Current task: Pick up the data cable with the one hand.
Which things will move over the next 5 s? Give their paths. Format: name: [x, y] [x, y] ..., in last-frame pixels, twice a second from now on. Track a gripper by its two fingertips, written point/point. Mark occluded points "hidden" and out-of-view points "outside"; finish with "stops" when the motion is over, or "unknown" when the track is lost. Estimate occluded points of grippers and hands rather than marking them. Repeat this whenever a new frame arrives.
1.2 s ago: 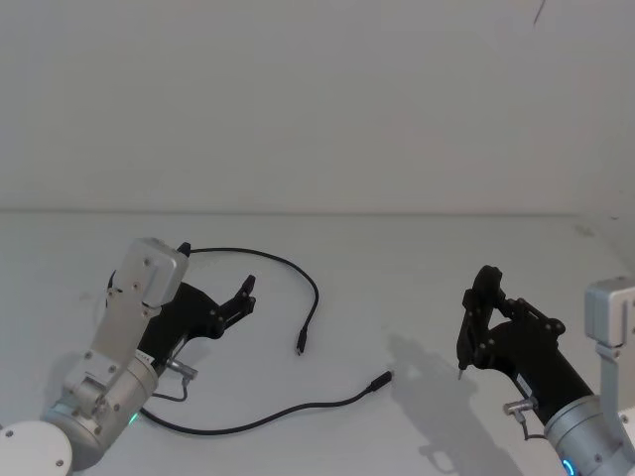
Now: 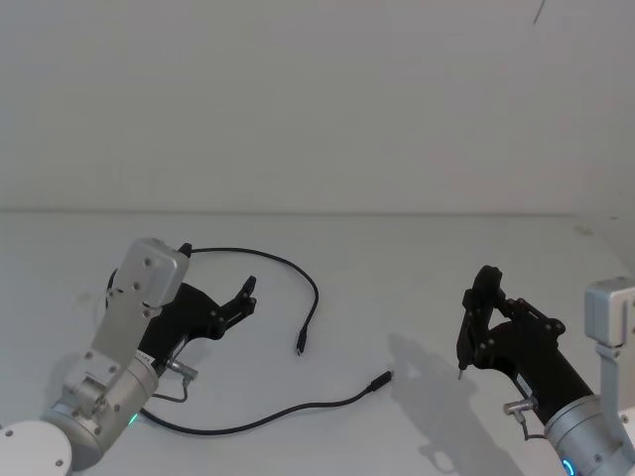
black data cable: [222, 338] [222, 338] [222, 338] [222, 337] [222, 334] [222, 334] [222, 335] [222, 336] [221, 336] [225, 331] [234, 324]
robot's left gripper: [192, 243]/[254, 277] [211, 252]/[269, 293] [234, 276]/[281, 327] [253, 311]/[291, 364] [275, 339]/[310, 387] [289, 358]/[322, 406] [295, 371]/[324, 415] [303, 384]/[318, 407] [306, 394]/[308, 398] [315, 384]/[317, 387] [329, 355]/[331, 359]
robot's right gripper: [471, 290]/[490, 285] [471, 290]/[490, 285] [471, 290]/[490, 285] [471, 290]/[490, 285] [471, 290]/[490, 285] [471, 290]/[490, 285] [471, 290]/[490, 285] [471, 290]/[490, 285] [471, 290]/[490, 285] [472, 273]/[491, 268] [468, 236]/[487, 232]

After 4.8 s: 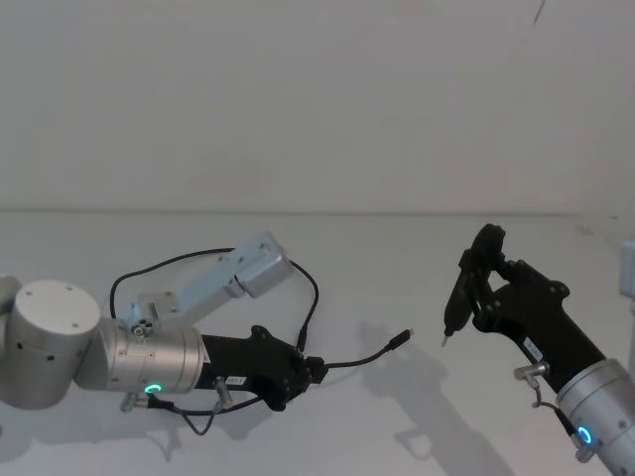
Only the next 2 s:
robot's left gripper: [325, 365]/[327, 369] [333, 348]/[334, 352] [335, 343]/[337, 347] stops
robot's right gripper: [469, 250]/[488, 245] [470, 219]/[489, 214] [467, 209]/[485, 203] [461, 210]/[479, 204] [458, 212]/[475, 206]

